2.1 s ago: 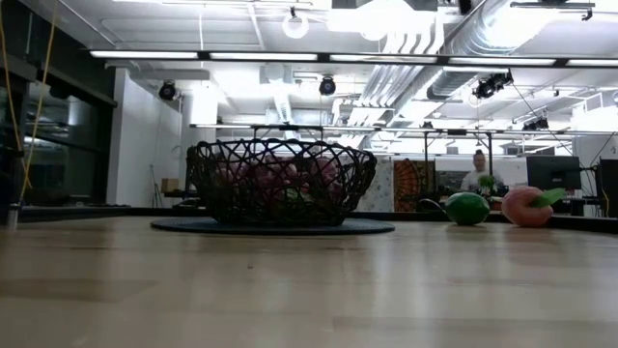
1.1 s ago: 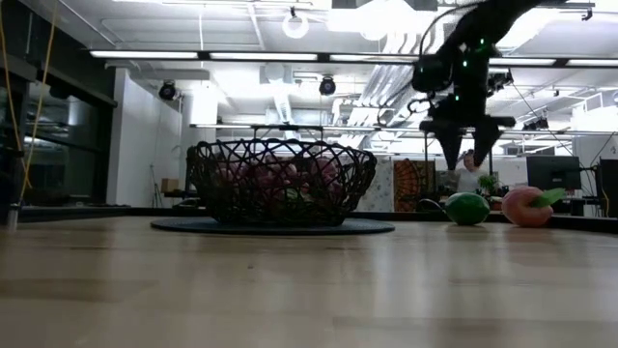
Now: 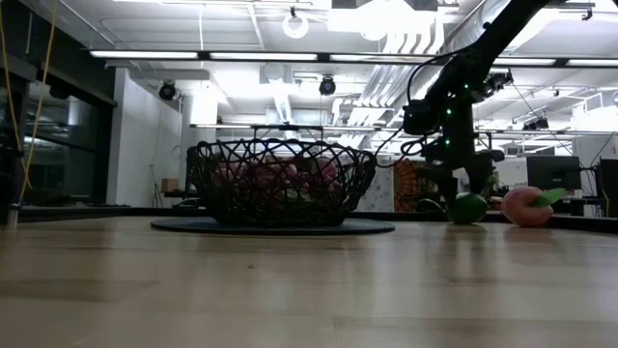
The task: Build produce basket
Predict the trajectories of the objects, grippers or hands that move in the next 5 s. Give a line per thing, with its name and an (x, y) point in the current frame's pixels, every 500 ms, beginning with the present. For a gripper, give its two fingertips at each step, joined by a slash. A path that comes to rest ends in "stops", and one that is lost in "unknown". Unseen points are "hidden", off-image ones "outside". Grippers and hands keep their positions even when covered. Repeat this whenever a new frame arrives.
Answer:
green lime: (466, 208) (448, 140) (403, 10) hidden (307, 50) (324, 117) (338, 157) (329, 168) (310, 182) (288, 191) (281, 190)
robot's right gripper: (456, 212)/(477, 204) (437, 132)/(455, 135) outside/(409, 18) outside outside/(332, 16) (326, 124)/(336, 129) (331, 147)/(344, 149) (336, 151)/(351, 153) (339, 126)/(359, 130) (405, 76)/(426, 94) (414, 14)/(425, 51)

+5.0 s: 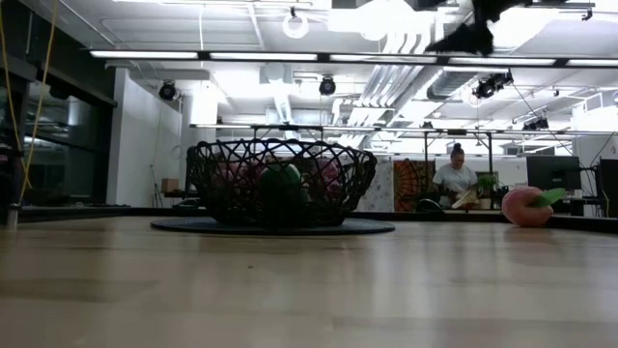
pink peach with leaf: (527, 207) (527, 207) (527, 207) (527, 207) (526, 207) (466, 122) (406, 38) (403, 16) (379, 33) (341, 76) (325, 114)
robot's right gripper: (414, 14)/(425, 51) (434, 74)/(466, 94) (497, 169)/(547, 162) (495, 197)/(543, 195) (504, 223)/(552, 216) (487, 186)/(519, 184) (393, 24)/(397, 57) outside/(392, 26) outside/(386, 27) (332, 64)/(346, 89) (311, 140)/(332, 154)

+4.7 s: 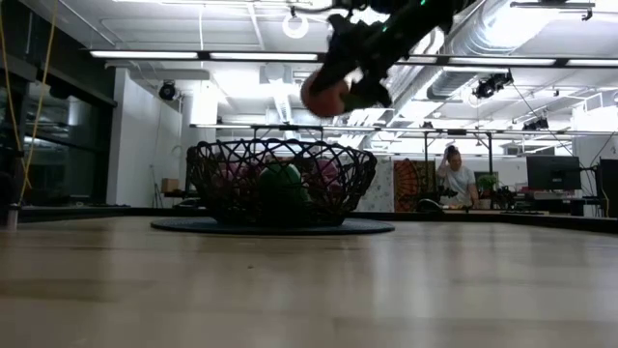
pink peach with leaf: (325, 94) (325, 127) (325, 161) (325, 181) stops
robot's right gripper: (313, 95)/(330, 116) (308, 140)/(328, 156) (309, 135)/(330, 152) (362, 47)/(374, 77) (380, 7)/(384, 46) outside outside outside outside outside outside

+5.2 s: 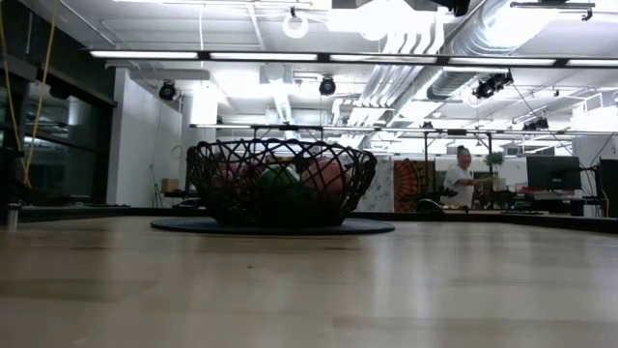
red fruit: hidden hidden hidden hidden hidden (263, 0) (264, 1) (265, 0) (262, 0) (249, 49) (247, 125)
robot's left gripper: outside outside outside (203, 28)/(186, 8) outside (270, 5)/outside (272, 11)/outside (272, 8)/outside (270, 2)/outside (253, 52)/(264, 26) (251, 137)/(262, 131)
robot's right gripper: outside outside outside outside outside outside outside/(380, 10) outside/(381, 8) outside/(384, 5) stops

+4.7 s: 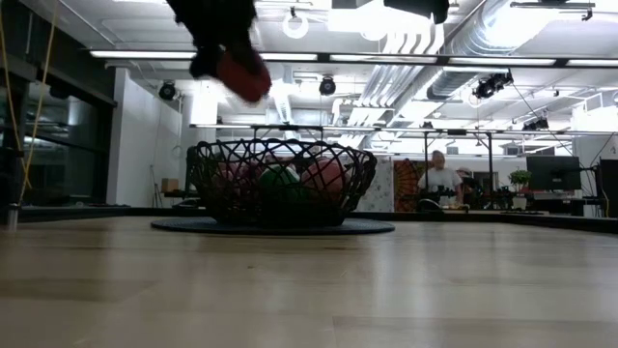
red fruit: (242, 73) (250, 160) (252, 175) stops
robot's left gripper: (245, 90)/(258, 75) (254, 153)/(264, 152) (250, 120)/(260, 115) (242, 12)/outside (225, 5)/outside (226, 3)/outside (225, 5)/outside stops
robot's right gripper: outside/(383, 4) outside/(383, 4) outside/(383, 3) outside/(383, 4) outside/(382, 1) outside/(518, 4) outside outside outside outside outside

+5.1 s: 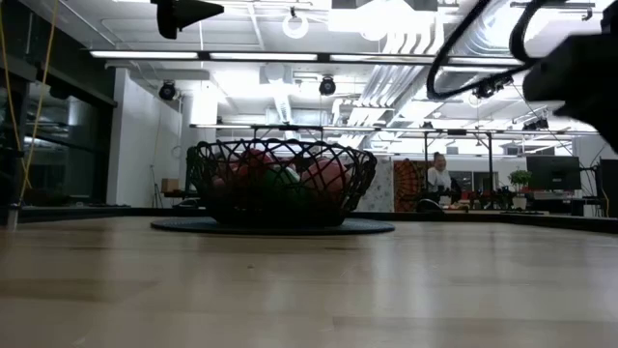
round orange: hidden hidden (501, 79) (349, 28) (340, 8) (337, 87) (339, 144) (339, 160) (336, 168) stops
robot's right gripper: outside outside (464, 81)/(514, 116) (339, 8)/(341, 47) outside/(332, 19) (328, 86)/(336, 104) (331, 153)/(337, 155) (337, 159)/(342, 158) (357, 102)/(363, 114) (388, 34)/(397, 72) (451, 44)/(468, 86)

